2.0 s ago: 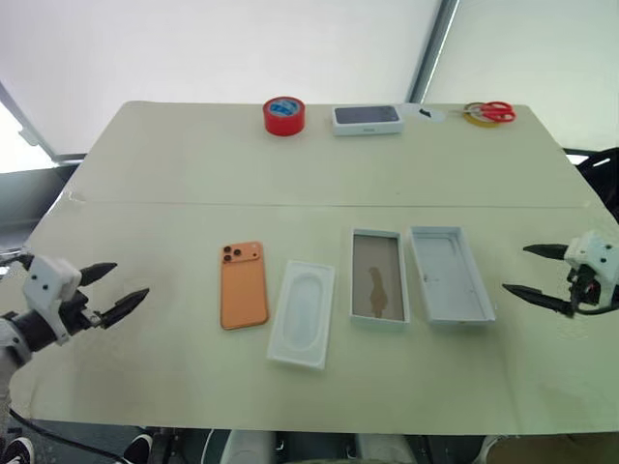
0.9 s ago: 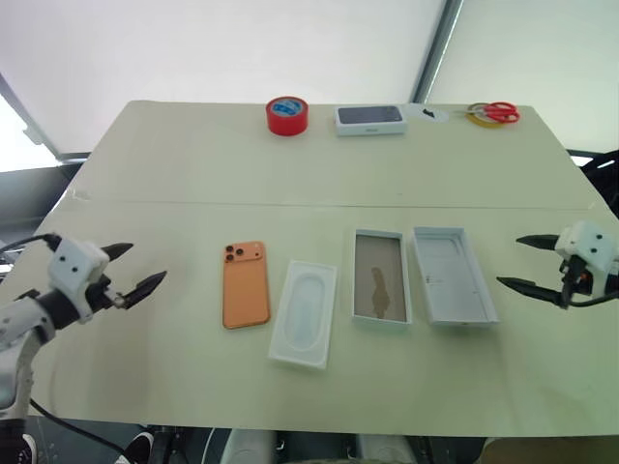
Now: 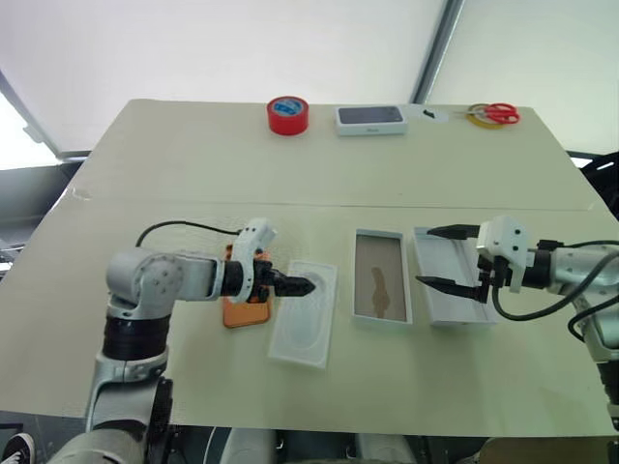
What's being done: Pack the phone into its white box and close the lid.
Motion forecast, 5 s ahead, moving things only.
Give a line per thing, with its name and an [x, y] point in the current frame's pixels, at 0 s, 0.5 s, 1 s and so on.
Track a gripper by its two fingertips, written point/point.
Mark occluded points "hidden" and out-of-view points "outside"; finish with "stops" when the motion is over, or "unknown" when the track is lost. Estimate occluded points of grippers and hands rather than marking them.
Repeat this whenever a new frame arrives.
white moulded insert tray: [303, 313] [308, 313] [310, 317] [309, 262] [320, 252] [324, 242] [333, 248] [341, 256] [342, 265] stops
white box base with brown interior: [383, 278] [383, 278] [383, 278] [383, 278] [369, 275] [351, 271] [342, 269] stops
left gripper: [310, 288]/[316, 286] [321, 285]/[327, 282] [303, 293]/[307, 291] [294, 246]/[298, 245] [303, 237]/[306, 235] [305, 231]/[308, 228] [313, 237]/[316, 235] [323, 240]/[326, 237] [326, 241]/[330, 238] [285, 238]/[294, 240] [229, 234]/[243, 245]
right gripper: [427, 232]/[415, 277] [428, 228]/[415, 273] [429, 227]/[416, 273] [391, 271]/[388, 320] [369, 281]/[367, 326] [357, 282]/[352, 319] [382, 265]/[378, 296] [406, 246]/[398, 273] [391, 237]/[385, 256] [351, 242]/[350, 245] [326, 263]/[325, 265]

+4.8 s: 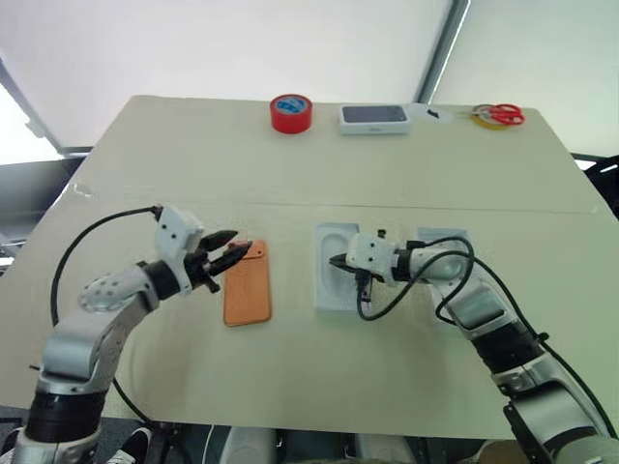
orange phone: [247, 283] [247, 283] [247, 283] [251, 282] [256, 279] [251, 279] [247, 269] [251, 262] [259, 256] [268, 249] [279, 244]
white moulded insert tray: [340, 266] [340, 266] [340, 266] [340, 266] [340, 266] [340, 266] [340, 266] [338, 266] [333, 267] [326, 267] [324, 259]
white box base with brown interior: [342, 269] [342, 269] [342, 269] [342, 269] [342, 269] [342, 269] [342, 269] [339, 269] [333, 270] [326, 270] [324, 262]
left gripper: [238, 232]/[252, 243] [215, 237]/[229, 249] [218, 268]/[227, 270] [228, 285]/[233, 280] [248, 280]/[254, 275] [260, 275]/[266, 271] [254, 271]/[259, 266] [257, 266]/[262, 261] [266, 261]/[270, 256] [274, 255]/[279, 250] [284, 249]/[289, 245]
right gripper: [330, 259]/[329, 261] [320, 269]/[320, 271] [291, 266]/[291, 269] [275, 265]/[275, 269] [276, 266]/[276, 270] [276, 262]/[276, 271] [283, 241]/[284, 274] [298, 251]/[299, 284] [318, 283]/[319, 300] [331, 306]/[332, 312] [326, 284]/[324, 304]

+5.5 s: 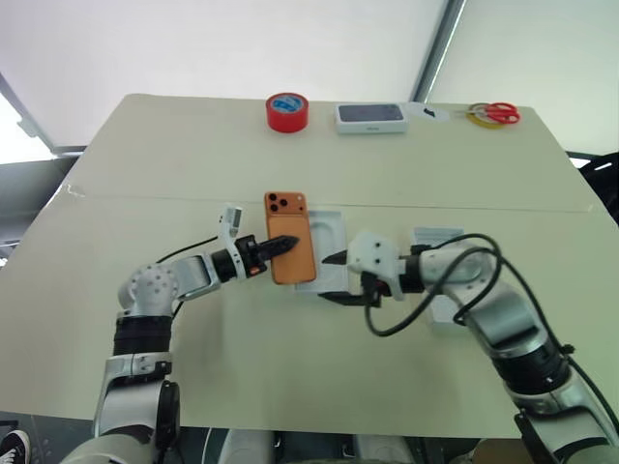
orange phone: [290, 238] [316, 245] [322, 247] [321, 250] [331, 253] [356, 262] [374, 272] [392, 282] stops
white box base with brown interior: [321, 254] [321, 254] [321, 254] [321, 254] [332, 256] [357, 266] [375, 276] [394, 286] stops
white box lid with orange phone picture: [457, 276] [457, 276] [457, 276] [457, 276] [457, 276] [458, 277] [466, 280] [473, 283] [476, 283] [480, 282] [495, 285]
left gripper: [295, 243]/[300, 239] [322, 245]/[327, 241] [326, 243]/[332, 239] [296, 243]/[302, 240] [302, 253]/[306, 251] [327, 267]/[329, 266] [342, 272]/[344, 271] [358, 276]/[360, 275] [351, 269]/[353, 268] [331, 256]/[333, 255] [303, 245]/[308, 259]
right gripper: [321, 261]/[317, 295] [357, 236]/[351, 267] [363, 231]/[357, 261] [361, 238]/[358, 252] [364, 249]/[363, 254] [383, 266]/[383, 269] [402, 279]/[402, 283] [422, 293]/[422, 297] [427, 286]/[428, 289] [428, 259]/[429, 262] [451, 269]/[444, 276]

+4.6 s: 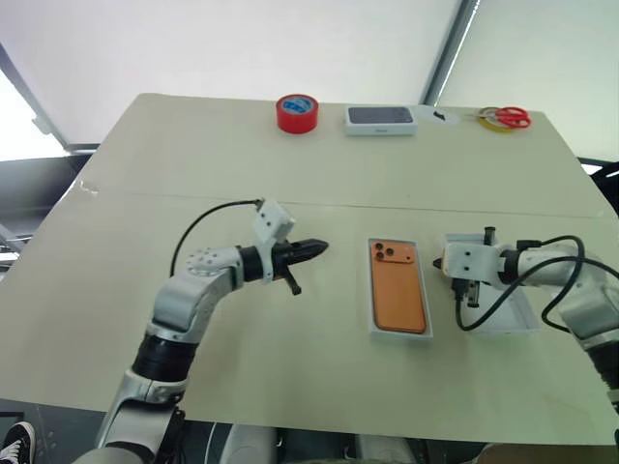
white box lid with orange phone picture: [489, 284] [496, 285] [502, 286] [501, 284] [497, 284] [433, 259] [368, 234] [328, 236] [327, 253] [335, 274] [352, 274]
left gripper: [327, 245]/[329, 245] [297, 245]/[303, 263] [267, 246]/[276, 282] [263, 252]/[275, 295] [267, 252]/[281, 295] [275, 249]/[285, 275] [283, 245]/[288, 255] [292, 242]/[294, 243] [298, 241]/[299, 242] [304, 243]/[306, 244] [334, 251]/[336, 252]
right gripper: [432, 262]/[433, 265] [455, 271]/[447, 279] [478, 280]/[460, 293] [476, 282]/[458, 292] [457, 286]/[452, 289] [406, 262]/[401, 263] [355, 238]/[350, 237] [320, 237]/[315, 235] [321, 248]/[316, 246] [330, 266]/[325, 263] [352, 260]/[347, 258]

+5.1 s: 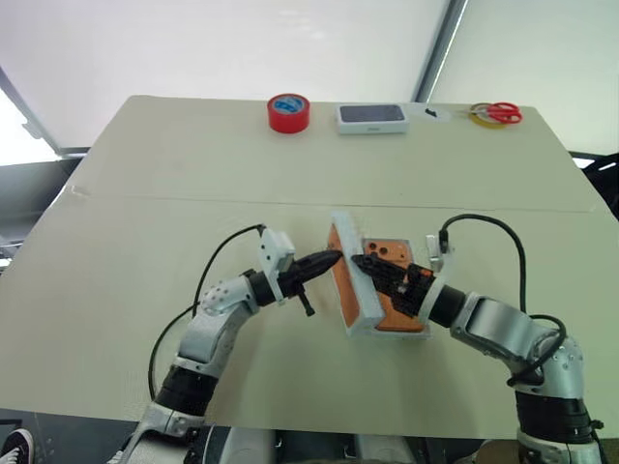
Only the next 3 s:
white box lid with orange phone picture: [355, 274] [378, 281] [394, 284] [402, 285] stops
left gripper: [340, 252]/[342, 253] [336, 262]/[338, 264] [354, 280]/[355, 282] [365, 281]/[367, 282] [341, 281]/[346, 286] [286, 271]/[298, 284] [231, 260]/[251, 282]
right gripper: [357, 259]/[351, 257] [410, 246]/[406, 246] [428, 249]/[425, 251] [429, 263]/[427, 265] [432, 261]/[429, 268] [438, 254]/[430, 272] [443, 246]/[431, 277]

